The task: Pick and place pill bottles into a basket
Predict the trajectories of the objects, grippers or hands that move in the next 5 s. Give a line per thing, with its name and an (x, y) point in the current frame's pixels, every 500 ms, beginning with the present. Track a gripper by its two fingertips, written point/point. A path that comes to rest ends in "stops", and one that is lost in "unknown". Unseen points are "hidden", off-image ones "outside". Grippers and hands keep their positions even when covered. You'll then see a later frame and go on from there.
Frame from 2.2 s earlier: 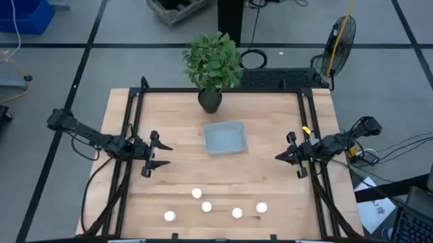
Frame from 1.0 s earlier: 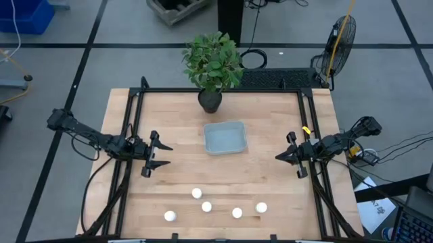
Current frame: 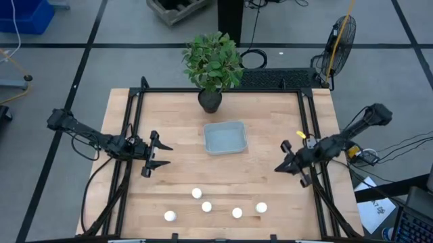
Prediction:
white pill bottle: (261, 207) (261, 207) (261, 207) (261, 207) (261, 207) (261, 209) (262, 209) (258, 200) (246, 169) (237, 136) (230, 127)
robot's right gripper: (276, 170)/(276, 170) (262, 209)/(260, 204) (262, 216)/(259, 197) (263, 213)/(261, 195) (261, 217)/(259, 200) (260, 218)/(258, 202) (260, 214)/(259, 207) (256, 208)/(255, 200) (247, 171)/(247, 162) (237, 134)/(239, 126) (225, 126)/(227, 120)

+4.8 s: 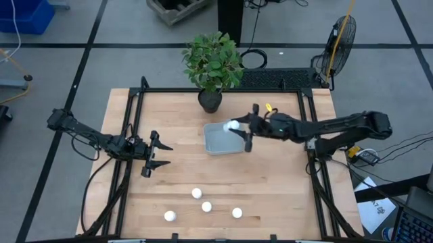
white pill bottle: (231, 126) (229, 128) (230, 131) (231, 133) stops
robot's right gripper: (230, 127)/(232, 120) (225, 130)/(226, 123) (227, 131)/(229, 126) (229, 133)/(231, 127) (227, 136)/(229, 130) (227, 136)/(228, 130) (227, 136)/(228, 130) (226, 137)/(229, 128) (225, 134)/(227, 124) (229, 147)/(229, 135) (242, 188)/(238, 174)

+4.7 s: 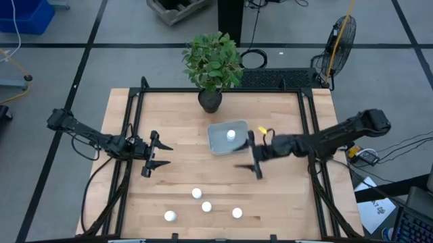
robot's right gripper: (234, 165)/(232, 151) (246, 202)/(241, 186) (243, 211)/(237, 194) (243, 211)/(238, 194) (242, 218)/(236, 200) (238, 219)/(232, 202) (238, 219)/(232, 202) (238, 219)/(233, 202) (241, 222)/(235, 206) stops

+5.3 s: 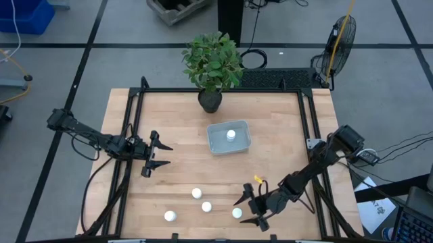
white pill bottle: (237, 213) (237, 213) (237, 213) (237, 213) (236, 212) (235, 211) (234, 208) (228, 191) (223, 172) (220, 153) (219, 142)
robot's right gripper: (240, 222)/(234, 206) (239, 222)/(234, 206) (238, 222)/(233, 207) (237, 221)/(232, 206) (236, 218)/(233, 209) (235, 217)/(232, 208) (233, 214)/(231, 206) (226, 197)/(225, 189) (219, 165)/(219, 158) (217, 147)/(217, 140) (216, 145)/(217, 138)

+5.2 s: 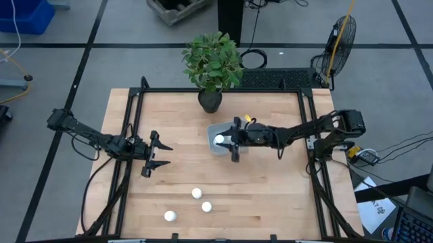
robot's right gripper: (216, 142)/(217, 135) (216, 141)/(217, 134) (218, 142)/(218, 135) (217, 143)/(218, 137) (216, 137)/(217, 131) (215, 137)/(217, 131) (216, 134)/(218, 128) (216, 135)/(219, 128) (214, 136)/(216, 127) (213, 146)/(214, 136) (225, 162)/(224, 151)

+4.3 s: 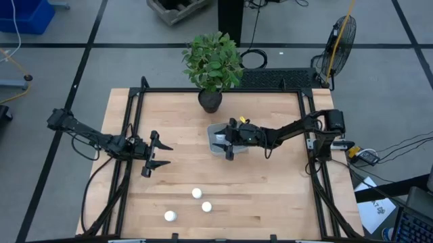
robot's right gripper: (212, 142)/(214, 133) (219, 153)/(219, 142) (233, 174)/(230, 162) (239, 187)/(235, 175) (243, 192)/(239, 181) (242, 190)/(239, 180) (243, 190)/(240, 180) (250, 184)/(249, 181) (268, 175)/(268, 175) (280, 172)/(280, 171) (283, 170)/(283, 170)

